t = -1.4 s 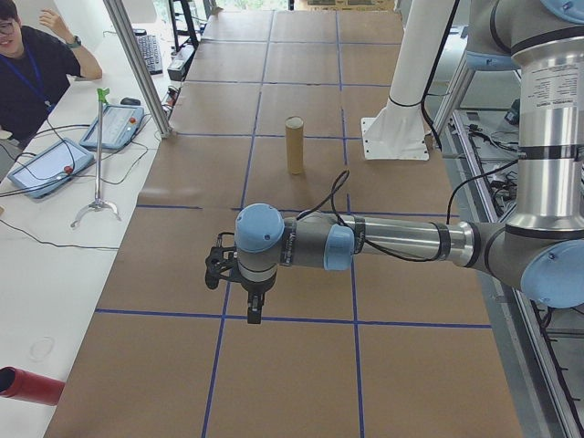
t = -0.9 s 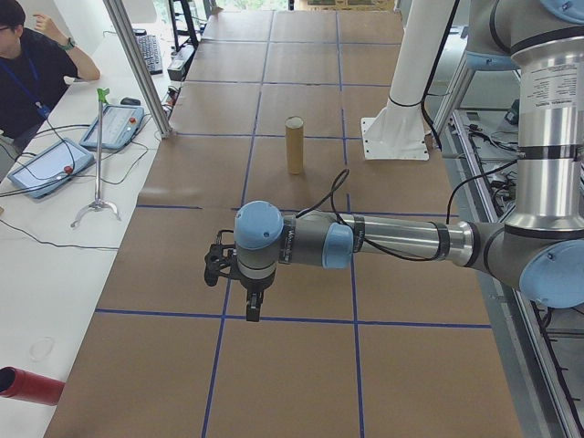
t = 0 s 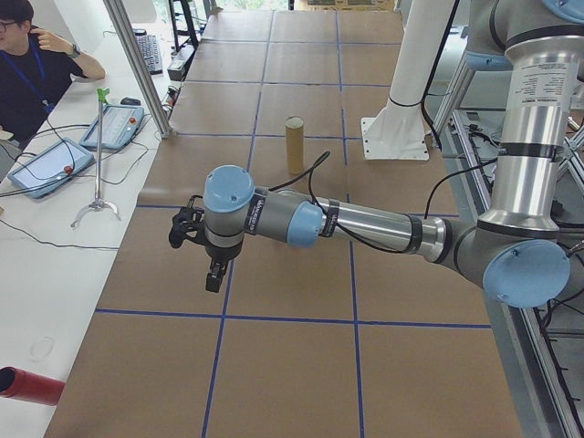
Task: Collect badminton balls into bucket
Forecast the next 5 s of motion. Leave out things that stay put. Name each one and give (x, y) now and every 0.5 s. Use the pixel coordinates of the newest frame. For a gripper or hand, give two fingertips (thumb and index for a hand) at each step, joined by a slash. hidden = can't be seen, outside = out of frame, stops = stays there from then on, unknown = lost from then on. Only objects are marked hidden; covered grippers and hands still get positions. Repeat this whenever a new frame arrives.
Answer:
white shuttlecock: hidden hidden hidden hidden hidden hidden (280, 227) (287, 226) (295, 225) (294, 208) (291, 186)
robot gripper: (212, 292)/(215, 285) (232, 280)/(235, 273) (252, 268)/(255, 262) (273, 256)/(276, 250) (294, 244)/(297, 238) (287, 238)/(290, 231) (279, 232)/(282, 224) (287, 230)/(290, 223) (295, 228)/(298, 221) (294, 209)/(298, 203) (290, 183)/(296, 178)
hand (with wristwatch) on the right: (38, 38)/(29, 31) (28, 41)/(20, 29) (18, 44)/(10, 28) (16, 45)/(10, 30) (18, 46)/(13, 33) (17, 47)/(12, 34) (16, 47)/(11, 36) (16, 51)/(14, 37) stops

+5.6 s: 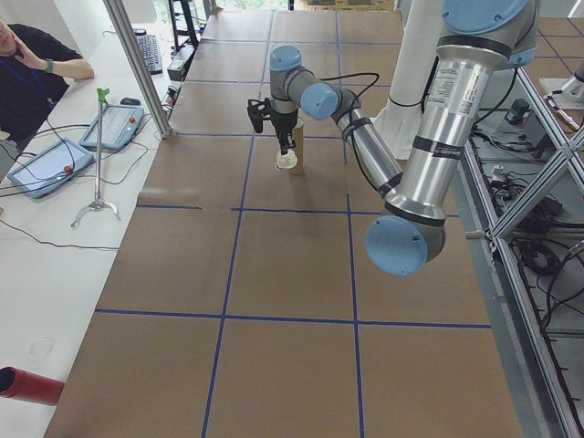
white shuttlecock: (287, 160) (288, 130) (289, 99) (291, 107) (292, 115) (294, 121) (294, 121) hidden hidden hidden (294, 121)
robot gripper: (285, 153)/(293, 149) (285, 123)/(292, 119) (286, 93)/(291, 89) (287, 99)/(292, 95) (289, 104)/(294, 100) (288, 109)/(292, 105) (271, 109)/(273, 104) (231, 171)/(229, 164) (225, 231)/(222, 223) (243, 290)/(241, 281) (256, 330)/(255, 322)
hand (with wristwatch) on the right: (16, 52)/(12, 34) (17, 55)/(15, 39) (18, 58)/(18, 44) (19, 58)/(17, 46) stops
hand (bare wrist) on the left: (5, 138)/(9, 135) (5, 138)/(9, 135) (5, 138)/(9, 135) (5, 138)/(9, 135) (5, 138)/(9, 135) (5, 138)/(9, 135) (5, 138)/(9, 135) (5, 138)/(9, 135) (10, 127)/(15, 125) (20, 108)/(25, 109) (30, 91)/(36, 94)

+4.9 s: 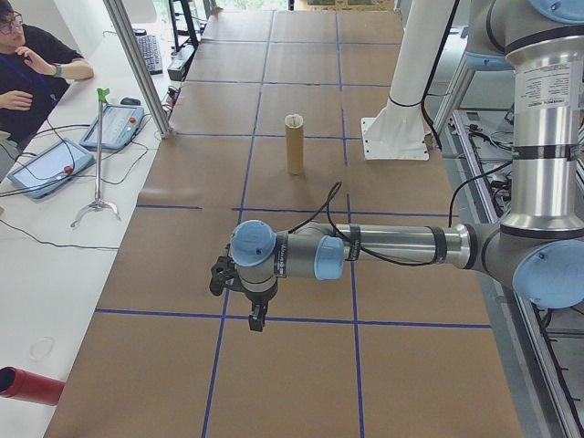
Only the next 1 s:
hand (bare wrist) on the left: (26, 94)/(32, 97) (38, 83)/(46, 87) (50, 72)/(60, 77)

